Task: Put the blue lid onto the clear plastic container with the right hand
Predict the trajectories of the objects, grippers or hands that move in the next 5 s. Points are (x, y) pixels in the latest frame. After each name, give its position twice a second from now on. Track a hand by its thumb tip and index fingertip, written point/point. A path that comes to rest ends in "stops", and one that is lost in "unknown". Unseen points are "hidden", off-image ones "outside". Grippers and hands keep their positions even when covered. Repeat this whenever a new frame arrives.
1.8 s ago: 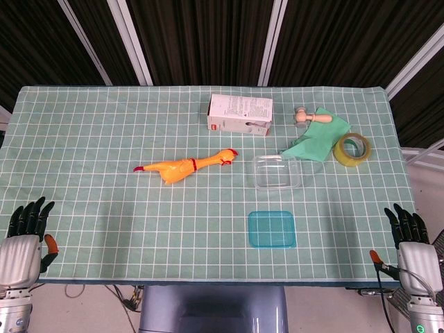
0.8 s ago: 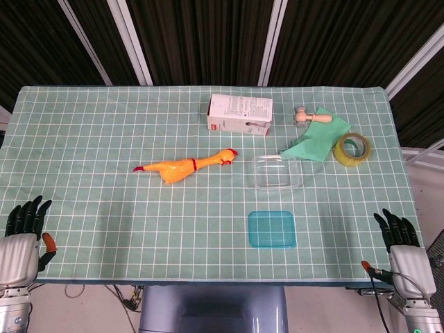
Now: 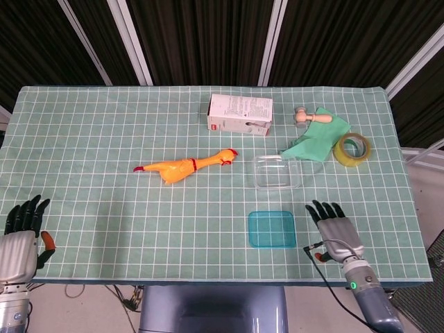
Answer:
right robot hand: (317, 255)/(307, 205) (298, 253)/(289, 204) (286, 251)/(277, 204) (281, 251)/(272, 205) (278, 251)/(269, 206) (276, 250)/(267, 205) (274, 250)/(265, 206) stops

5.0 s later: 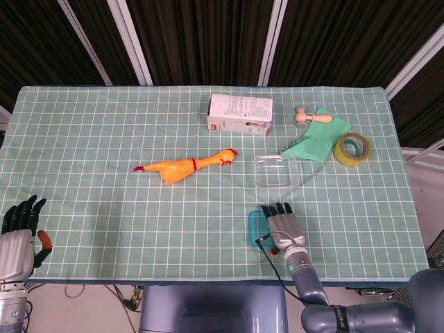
blue plastic lid: (272, 230) (272, 229) (272, 229) (272, 230) (273, 230) (277, 225) (284, 212) (292, 182) (293, 158) (285, 163) (279, 168)
left robot hand: (40, 231)/(45, 199) (40, 232)/(45, 199) (40, 232)/(45, 199) (40, 232)/(45, 200) (40, 232)/(45, 200) (40, 232)/(45, 199) (40, 231)/(44, 198) (37, 230)/(40, 197) (27, 225)/(28, 194) stops
right robot hand: (271, 250)/(262, 206) (270, 250)/(262, 205) (271, 251)/(262, 206) (271, 251)/(262, 206) (272, 252)/(262, 207) (277, 248)/(267, 201) (284, 237)/(275, 187) (291, 207)/(285, 157) (291, 182)/(287, 134) (285, 186)/(278, 140) (280, 188)/(270, 145)

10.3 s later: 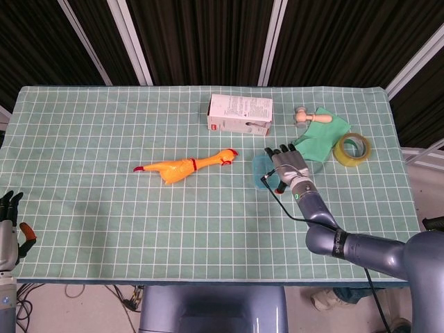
right robot hand: (277, 191)/(266, 148) (278, 192)/(267, 150) (280, 192)/(269, 150) (278, 183)/(269, 150) (274, 170)/(269, 159) (274, 171)/(272, 164) (271, 173)/(269, 167) (266, 181)/(265, 176) stops

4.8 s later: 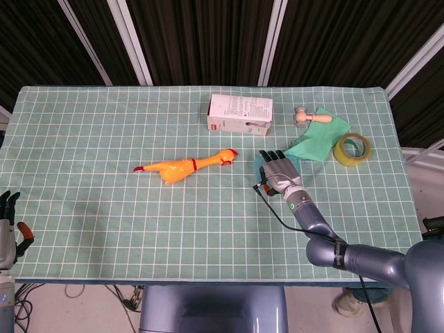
right robot hand: (265, 186)/(264, 180) (265, 180)/(264, 175) (284, 178)/(282, 173) (287, 181)/(285, 176) (291, 184)/(290, 178) (293, 186)/(291, 179) (291, 182)/(290, 176) (288, 169)/(288, 163) (288, 161)/(288, 155) (288, 158)/(288, 153) (289, 162)/(289, 156)

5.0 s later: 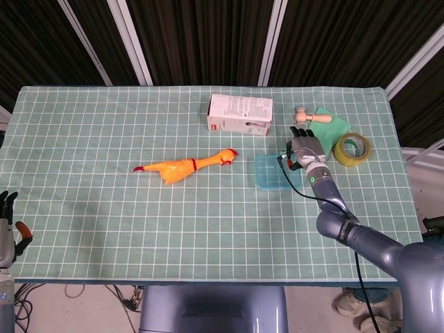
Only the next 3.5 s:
left robot hand: (18, 223)/(17, 193) (19, 223)/(18, 193) (18, 223)/(17, 193) (18, 223)/(17, 192) (18, 223)/(17, 192) (19, 222)/(18, 192) (21, 221)/(21, 190) (31, 225)/(33, 192)
right robot hand: (289, 162)/(289, 156) (291, 162)/(291, 156) (290, 162)/(290, 157) (291, 162)/(291, 157) (291, 163)/(291, 158) (291, 163)/(291, 131) (330, 186)/(335, 139) (377, 239)/(391, 194)

